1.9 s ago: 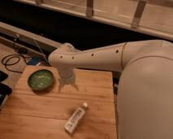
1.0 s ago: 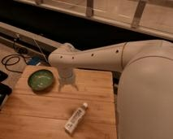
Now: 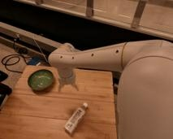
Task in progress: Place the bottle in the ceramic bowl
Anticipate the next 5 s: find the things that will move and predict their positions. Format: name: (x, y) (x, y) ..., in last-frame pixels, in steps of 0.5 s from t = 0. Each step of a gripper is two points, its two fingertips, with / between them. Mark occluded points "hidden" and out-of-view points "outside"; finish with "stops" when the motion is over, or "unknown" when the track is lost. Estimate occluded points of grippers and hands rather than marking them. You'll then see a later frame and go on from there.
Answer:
robot's right gripper: (61, 91)/(78, 90) (61, 91)/(78, 89) (57, 81)/(74, 79) (65, 84)/(82, 83) (72, 88)/(88, 88) (73, 90)/(90, 91) (77, 99)/(93, 102) (77, 100)/(93, 102) (75, 106)/(91, 109) (75, 107)/(91, 110) (72, 110)/(88, 113)

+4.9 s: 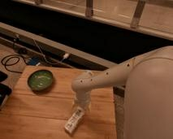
white-labeled plastic bottle: (76, 119) (76, 119) (75, 121) (75, 115) (69, 104) (63, 96) (58, 90) (50, 84) (41, 80) (40, 80) (42, 79)
robot's right gripper: (74, 109)/(90, 111) (70, 115)/(85, 116) (72, 118)/(81, 118) (76, 112)/(77, 112) (71, 101)/(72, 101) (59, 88)/(60, 88) (57, 86)/(58, 86) (48, 80)/(49, 79) (37, 77)/(38, 76) (31, 79)/(41, 75) (31, 79)/(47, 75)

